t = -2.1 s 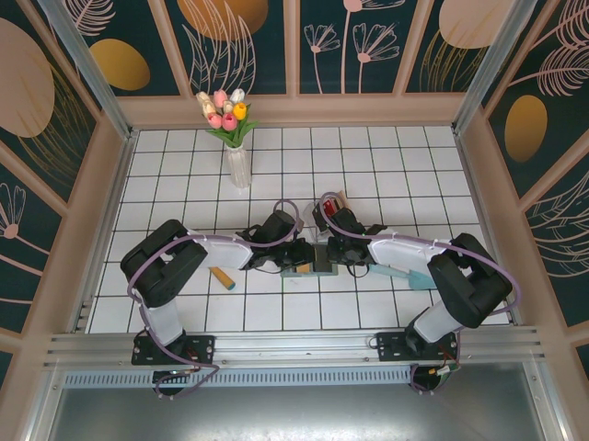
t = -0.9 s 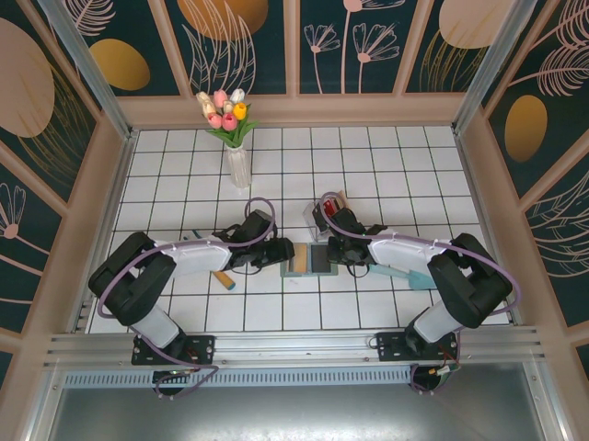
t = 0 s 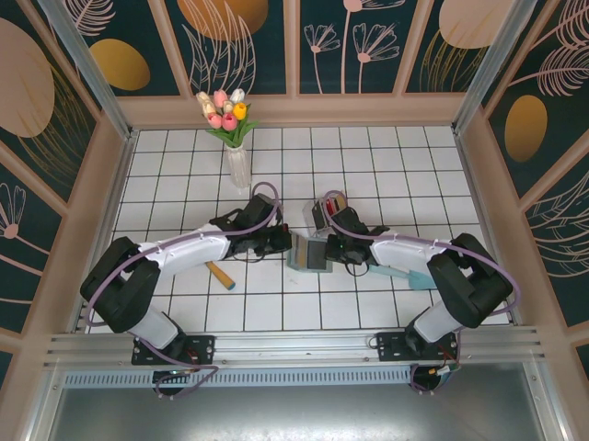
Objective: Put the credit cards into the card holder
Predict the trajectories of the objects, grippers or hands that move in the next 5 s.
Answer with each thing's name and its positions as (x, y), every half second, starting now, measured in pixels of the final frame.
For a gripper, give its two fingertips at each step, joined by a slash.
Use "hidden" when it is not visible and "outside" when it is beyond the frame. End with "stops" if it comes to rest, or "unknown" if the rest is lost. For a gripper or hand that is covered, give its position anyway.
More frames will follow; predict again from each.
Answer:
green card holder: (309, 253) (299, 250) (298, 251) (298, 251) (297, 252) (303, 254) (309, 256) stops
robot's left gripper: (289, 244)/(290, 244) (281, 238)/(281, 238) (280, 239)/(281, 239) (280, 241)/(280, 241) (280, 241)/(280, 241) (284, 242)/(284, 242) (312, 251)/(319, 250) (316, 257)/(326, 254) (294, 242)/(309, 240) (290, 257)/(304, 256) (292, 257)/(304, 257)

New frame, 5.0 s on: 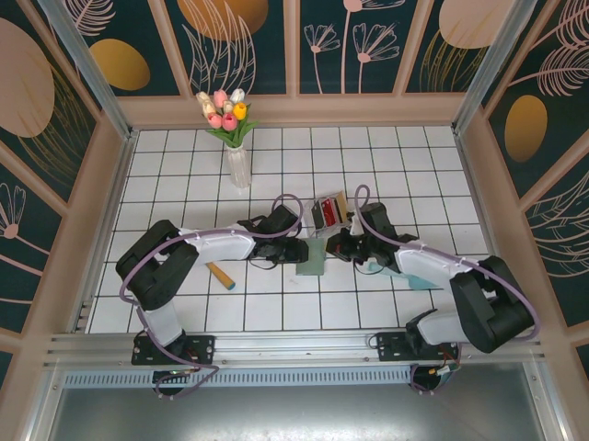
robot's right gripper: (325, 248)/(326, 248) (317, 251)/(317, 252) (316, 252)/(317, 252) (314, 252)/(315, 253) (314, 256)/(315, 256) (316, 251)/(316, 252) stops

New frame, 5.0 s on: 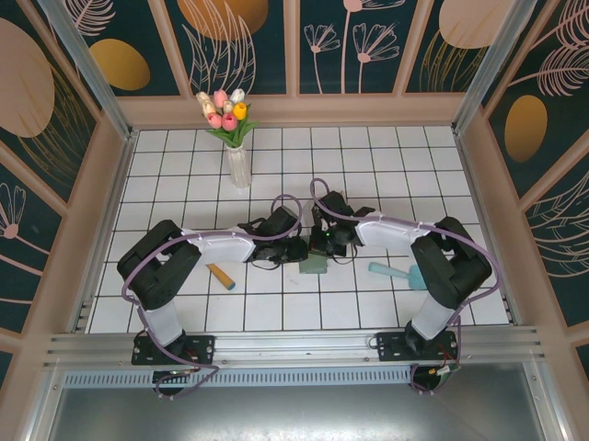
robot's right gripper: (314, 251)/(314, 251) (312, 240)/(313, 240) (318, 240)/(329, 241) (315, 247)/(327, 248) (319, 248)/(324, 248) (323, 248)/(324, 248) (320, 250)/(328, 250) (323, 249)/(327, 249) (321, 248)/(321, 248) (316, 250)/(317, 250) (315, 251)/(315, 251)

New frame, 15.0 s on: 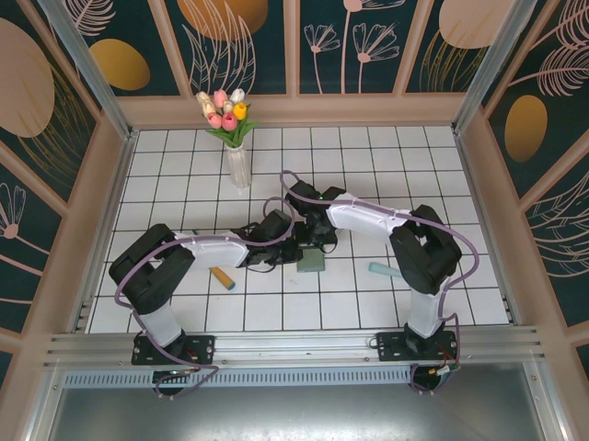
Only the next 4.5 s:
robot's left gripper: (293, 255)/(300, 254) (293, 255)/(300, 254) (293, 255)/(300, 254) (292, 255)/(300, 254) (293, 255)/(300, 254) (292, 251)/(299, 250) (287, 251)/(295, 250) (281, 251)/(290, 249) stops
robot's right gripper: (309, 246)/(310, 246) (311, 249)/(312, 249) (311, 251)/(312, 251) (313, 254)/(314, 254) (312, 254)/(312, 254) (307, 251)/(307, 251) (306, 247)/(307, 247) (306, 238)/(316, 238) (315, 238)/(327, 238) (316, 245)/(328, 244)

